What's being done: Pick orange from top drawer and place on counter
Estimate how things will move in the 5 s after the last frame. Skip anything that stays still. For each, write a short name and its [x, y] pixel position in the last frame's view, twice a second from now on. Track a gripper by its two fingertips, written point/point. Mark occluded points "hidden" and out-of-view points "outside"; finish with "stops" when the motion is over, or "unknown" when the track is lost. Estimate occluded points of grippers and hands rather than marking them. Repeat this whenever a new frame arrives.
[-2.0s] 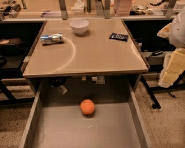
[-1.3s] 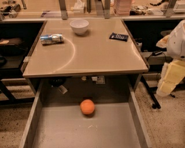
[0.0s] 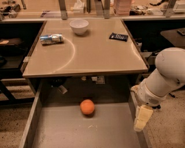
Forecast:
robot gripper: [131, 89]/[137, 130] [125, 90]/[129, 130] [116, 91]/[118, 129] [107, 93]/[108, 128] [105, 94]/[106, 129] [101, 94]/[101, 129] [92, 92]/[90, 127] [87, 92]/[88, 125] [85, 93]/[86, 123] [83, 96]/[83, 119] [82, 100]/[82, 115]

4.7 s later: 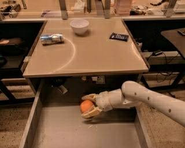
orange: [87, 107] [88, 108] [90, 107] [95, 102] [101, 90] [104, 77] [104, 70] [104, 47] [105, 38] [105, 37] [105, 36]
robot gripper: [82, 99]/[82, 116] [82, 100]/[82, 115] [84, 99]/[84, 114] [89, 94]/[89, 109] [94, 82]/[94, 99] [97, 69]/[96, 85] [97, 61]/[96, 78] [98, 37]/[96, 55] [100, 28]/[96, 46] [101, 28]/[96, 43] [103, 27]/[97, 41]

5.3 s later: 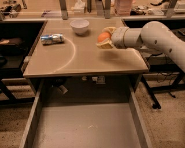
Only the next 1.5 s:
orange: [105, 39] [103, 45] [103, 47] [103, 47]
robot gripper: [102, 30]/[96, 44] [101, 37]/[95, 49] [101, 39]/[95, 51] [101, 39]/[96, 51]

